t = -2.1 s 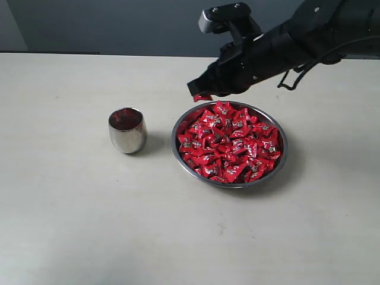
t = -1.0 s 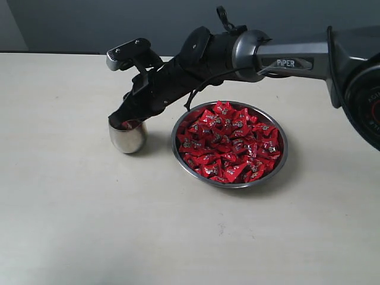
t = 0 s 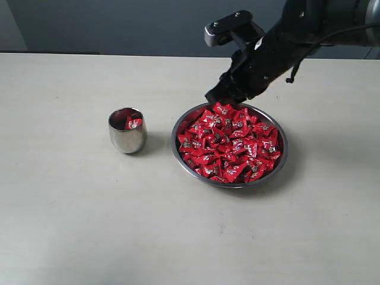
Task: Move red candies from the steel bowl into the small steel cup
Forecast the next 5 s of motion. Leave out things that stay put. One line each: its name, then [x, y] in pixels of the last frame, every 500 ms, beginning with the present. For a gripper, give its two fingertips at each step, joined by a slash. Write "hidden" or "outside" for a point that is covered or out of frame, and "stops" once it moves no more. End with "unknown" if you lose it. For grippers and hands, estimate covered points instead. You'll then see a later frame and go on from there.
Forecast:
red wrapped candy: [251, 147] [251, 147] [244, 149] [240, 148] [238, 137] [209, 114] [157, 110] [128, 115] [125, 119] [126, 125] [126, 125]
robot's right gripper: [217, 101]/[228, 95] [243, 134]/[254, 127] [245, 151]/[256, 145] [246, 149]/[250, 147] [247, 131]/[247, 131] [222, 111]/[222, 111] [143, 96]/[144, 96] [130, 109]/[130, 109] [133, 115]/[133, 115] [119, 94]/[133, 89] [170, 82]/[183, 76]

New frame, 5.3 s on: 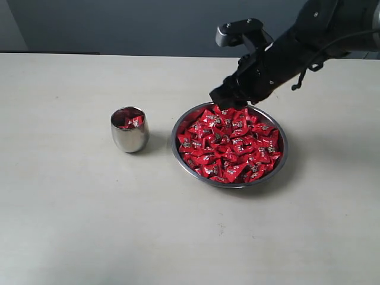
red wrapped candy: [229, 157] [229, 157] hidden hidden hidden hidden hidden hidden [126, 123] stops
robot's right gripper: [217, 108]/[230, 103] [233, 127]/[246, 121] [224, 158]/[236, 148] [232, 155]/[234, 153] [231, 134]/[233, 132] [204, 111]/[205, 110] [137, 90]/[137, 89] [123, 118]/[124, 118] [115, 119]/[131, 104] [145, 87]/[162, 72] [215, 110]/[233, 97]

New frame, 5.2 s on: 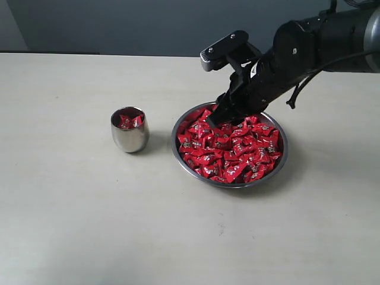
red wrapped candy: [222, 142] [222, 142] hidden hidden [217, 142] [215, 116] [154, 91] [122, 109] [125, 112] [131, 122] [131, 122]
robot's right gripper: [219, 120]/[237, 107] [220, 141]/[235, 127] [217, 143]/[231, 128] [216, 149]/[230, 136] [219, 149]/[226, 141] [221, 117]/[222, 116] [161, 98]/[162, 97] [127, 112]/[128, 111] [128, 116]/[130, 114] [128, 118]/[139, 106] [180, 111]/[195, 98]

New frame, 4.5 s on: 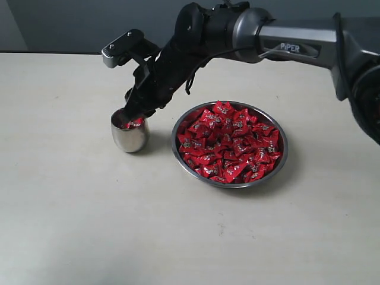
red wrapped candy: [239, 148] [239, 148] [239, 148] [239, 148] [239, 148] [239, 148] [238, 149] [237, 149] [235, 144] [234, 120] [210, 103]
robot's right gripper: [128, 118]/[139, 106] [180, 111]/[195, 98] [230, 133]/[245, 122] [238, 133]/[254, 124] [235, 133]/[251, 124] [232, 136]/[242, 131] [236, 135]/[239, 133] [233, 149]/[243, 144] [238, 147]/[238, 147] [238, 118]/[238, 118] [210, 102]/[210, 102]

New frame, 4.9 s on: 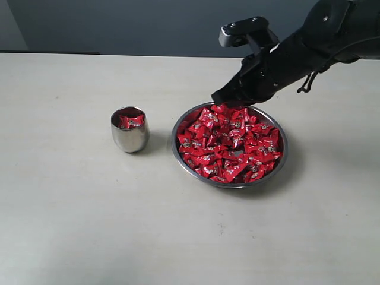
red wrapped candy: [226, 104] [143, 97] [129, 120] [130, 121] [131, 121] [132, 119] stops
robot's right gripper: [226, 103]/[226, 103] [143, 90]/[143, 89] [128, 113]/[128, 113] [132, 118]/[132, 117] [131, 116]/[132, 116] [121, 102]/[134, 93] [188, 88]/[202, 78] [230, 126]/[243, 118] [247, 152]/[260, 144] [258, 155]/[266, 150] [251, 141]/[259, 137]

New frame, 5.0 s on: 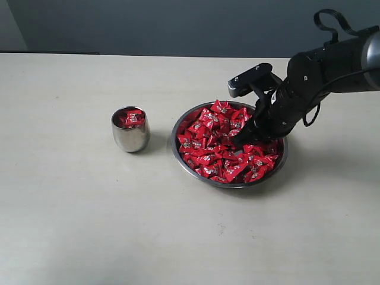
robot's right gripper: [251, 141]/[259, 137] [213, 116]/[221, 111] [145, 97]/[153, 93] [109, 117]/[118, 112] [116, 122]/[123, 117] [116, 119]/[124, 114] [113, 118]/[127, 108] [122, 88]/[137, 77] [223, 83]/[240, 73] [260, 112]/[277, 104] [253, 140]/[268, 132]

